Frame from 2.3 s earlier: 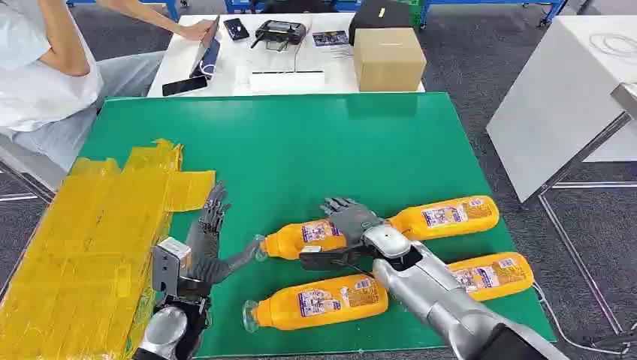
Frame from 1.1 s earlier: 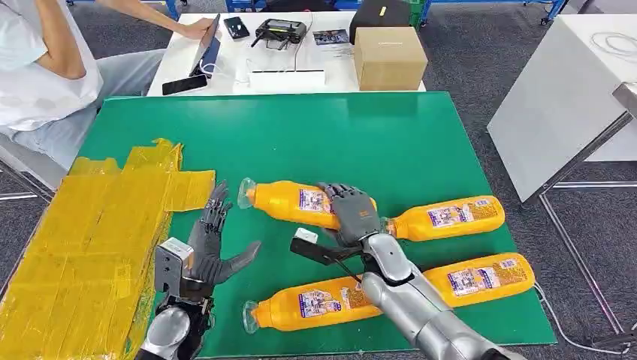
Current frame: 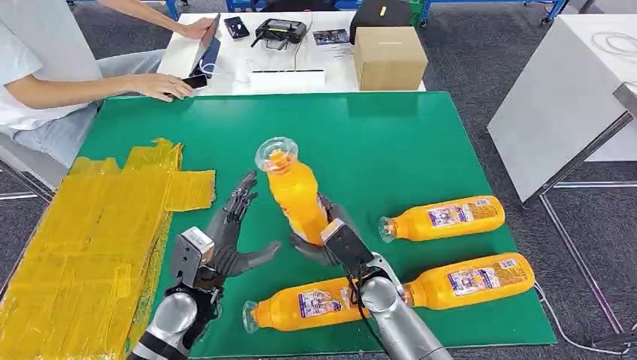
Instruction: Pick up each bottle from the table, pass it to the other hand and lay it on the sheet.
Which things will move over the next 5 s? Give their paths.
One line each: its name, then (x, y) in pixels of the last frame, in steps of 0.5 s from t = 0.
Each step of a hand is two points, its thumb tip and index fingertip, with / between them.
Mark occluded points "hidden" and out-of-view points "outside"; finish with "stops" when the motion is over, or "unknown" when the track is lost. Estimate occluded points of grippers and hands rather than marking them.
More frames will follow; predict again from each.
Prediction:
orange detergent bottle: (297, 197) (291, 199) (277, 208) (262, 219) (250, 228) (227, 215) (184, 193) (156, 191) (133, 205) (127, 219) (125, 220)
left robot hand: (280, 244)/(254, 172) (281, 244)/(256, 174) (280, 245)/(260, 182) (279, 246)/(264, 192) (278, 248)/(267, 200) (252, 237)/(240, 187) (204, 218)/(192, 165) (186, 212)/(180, 164) (168, 215)/(164, 176) (161, 225)/(156, 187) (160, 226)/(156, 188)
right robot hand: (293, 238)/(318, 195) (286, 242)/(310, 197) (278, 250)/(297, 203) (270, 259)/(282, 210) (263, 267)/(270, 215) (271, 259)/(290, 199) (289, 245)/(330, 170) (305, 240)/(357, 165) (313, 233)/(375, 155) (309, 229)/(369, 149) (308, 229)/(366, 148)
human hand on the left: (181, 81)/(195, 92) (179, 79)/(192, 91) (177, 78)/(187, 89) (175, 78)/(181, 87) (176, 78)/(176, 86) stops

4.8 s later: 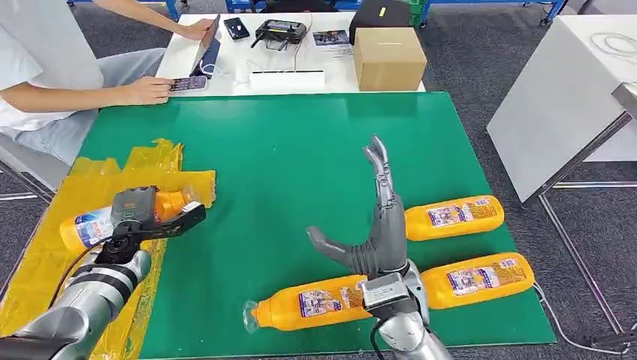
orange detergent bottle: (125, 220) (125, 220) (131, 214) (130, 215) (128, 221) (128, 221) (128, 221) (140, 152) (164, 100) (186, 93) (186, 93)
orange detergent bottle: (320, 303) (320, 303) (320, 303) (320, 303) (320, 303) (320, 303) (320, 303) (320, 303) (317, 290) (313, 270) (318, 258)
left robot hand: (160, 226)/(156, 188) (160, 226)/(156, 187) (172, 221)/(160, 176) (185, 216)/(170, 169) (200, 213)/(183, 160) (221, 224)/(201, 164) (232, 231)/(209, 167) (241, 233)/(217, 168) (247, 233)/(224, 167) stops
right robot hand: (308, 229)/(366, 148) (308, 229)/(366, 148) (300, 232)/(351, 152) (298, 233)/(347, 153) (297, 237)/(342, 157) (309, 273)/(318, 201) (328, 306)/(314, 242) (334, 318)/(316, 257) (332, 311)/(312, 254) (329, 298)/(308, 244) (330, 290)/(313, 237)
human hand on the left: (171, 80)/(172, 87) (171, 81)/(172, 87) (172, 83)/(173, 89) (171, 83)/(173, 89) (171, 83)/(173, 89) (168, 80)/(172, 87) (155, 87)/(162, 94) (146, 110)/(169, 124) (153, 103)/(174, 118) (163, 80)/(169, 90) (165, 81)/(174, 93)

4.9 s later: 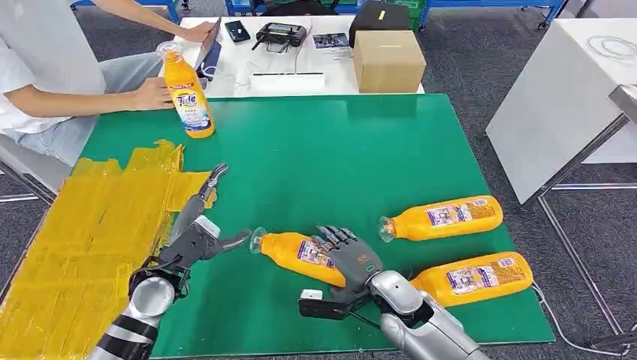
orange detergent bottle: (317, 259) (321, 255) (327, 247) (333, 240) (336, 232) (337, 225) (334, 224) (334, 225) (332, 225) (321, 229) (310, 241)
left robot hand: (250, 233)/(227, 166) (250, 237)/(225, 170) (248, 236)/(223, 169) (246, 236)/(220, 168) (248, 233)/(223, 165) (252, 229)/(227, 160) (254, 225)/(229, 155) (263, 220)/(239, 150) (266, 219)/(243, 148) (264, 222)/(241, 151) (264, 224)/(241, 154)
right robot hand: (329, 290)/(312, 238) (333, 287)/(317, 234) (336, 280)/(324, 227) (339, 273)/(331, 221) (338, 264)/(332, 215) (336, 254)/(331, 209) (333, 250)/(324, 210) (334, 249)/(322, 211) (328, 247)/(321, 210) (327, 253)/(311, 214) (321, 265)/(297, 228)

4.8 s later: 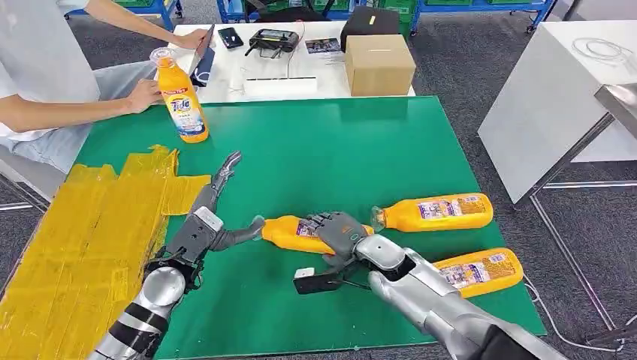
orange detergent bottle: (314, 235) (304, 252) (304, 254) (304, 257) (304, 257) (304, 257) (304, 257) (304, 247) (305, 245) (303, 230) (306, 205)
left robot hand: (264, 223)/(240, 153) (265, 225)/(242, 154) (257, 230)/(232, 161) (250, 235)/(223, 168) (244, 240)/(214, 174) (243, 240)/(214, 174) (244, 240)/(215, 173) (249, 232)/(220, 164) (253, 228)/(225, 160) (251, 242)/(223, 176) (251, 240)/(230, 177)
right robot hand: (324, 259)/(303, 221) (317, 273)/(289, 239) (316, 281)/(290, 239) (316, 288)/(291, 240) (326, 291)/(309, 240) (332, 285)/(316, 236) (334, 279)/(318, 228) (330, 269)/(320, 225) (330, 267)/(320, 223) (329, 259)/(326, 213) (321, 243)/(334, 196)

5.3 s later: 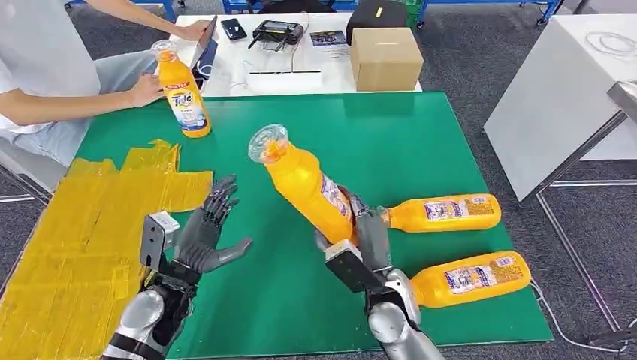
orange detergent bottle: (308, 190) (274, 202) (268, 207) (254, 214) (250, 218) (247, 221) (244, 223) (237, 216) (189, 193) (174, 191) (173, 189)
left robot hand: (251, 240)/(235, 177) (259, 230)/(243, 167) (263, 230)/(248, 169) (267, 238)/(256, 172) (269, 240)/(260, 170) (269, 243)/(270, 186) (267, 245)/(259, 201) (262, 232)/(247, 194) (218, 211)/(200, 174) (197, 212)/(187, 164) (197, 207)/(195, 165)
right robot hand: (317, 234)/(338, 186) (287, 248)/(302, 195) (280, 251)/(294, 198) (271, 258)/(280, 207) (267, 260)/(276, 209) (264, 262)/(267, 208) (261, 265)/(269, 213) (261, 284)/(279, 210) (291, 262)/(332, 184) (327, 247)/(388, 170) (328, 243)/(390, 167)

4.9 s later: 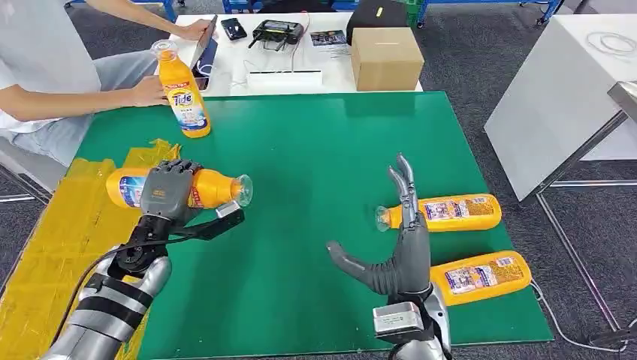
orange detergent bottle: (177, 189) (159, 188) (151, 196) (150, 202) (154, 193) (155, 191) (159, 195) (143, 192) (84, 168) (120, 123) (155, 78)
left robot hand: (200, 208)/(199, 165) (186, 204)/(181, 163) (178, 208)/(172, 169) (175, 212)/(170, 176) (179, 211)/(169, 171) (181, 211)/(169, 169) (196, 204)/(174, 154) (211, 208)/(180, 151) (222, 224)/(183, 165) (224, 228)/(185, 168) (225, 232)/(187, 172)
right robot hand: (328, 244)/(390, 167) (328, 241)/(390, 165) (328, 240)/(388, 163) (326, 240)/(385, 163) (323, 243)/(377, 165) (315, 246)/(362, 168) (312, 253)/(354, 175) (317, 256)/(358, 181) (343, 245)/(376, 178) (380, 236)/(403, 172) (418, 228)/(431, 167)
human hand on the left: (163, 81)/(174, 96) (163, 81)/(174, 96) (163, 81)/(174, 96) (163, 81)/(174, 96) (163, 81)/(174, 96) (163, 81)/(174, 96) (157, 99)/(164, 118) (124, 182)/(125, 213) (74, 181)/(104, 211) (116, 141)/(141, 166) (157, 100)/(177, 120)

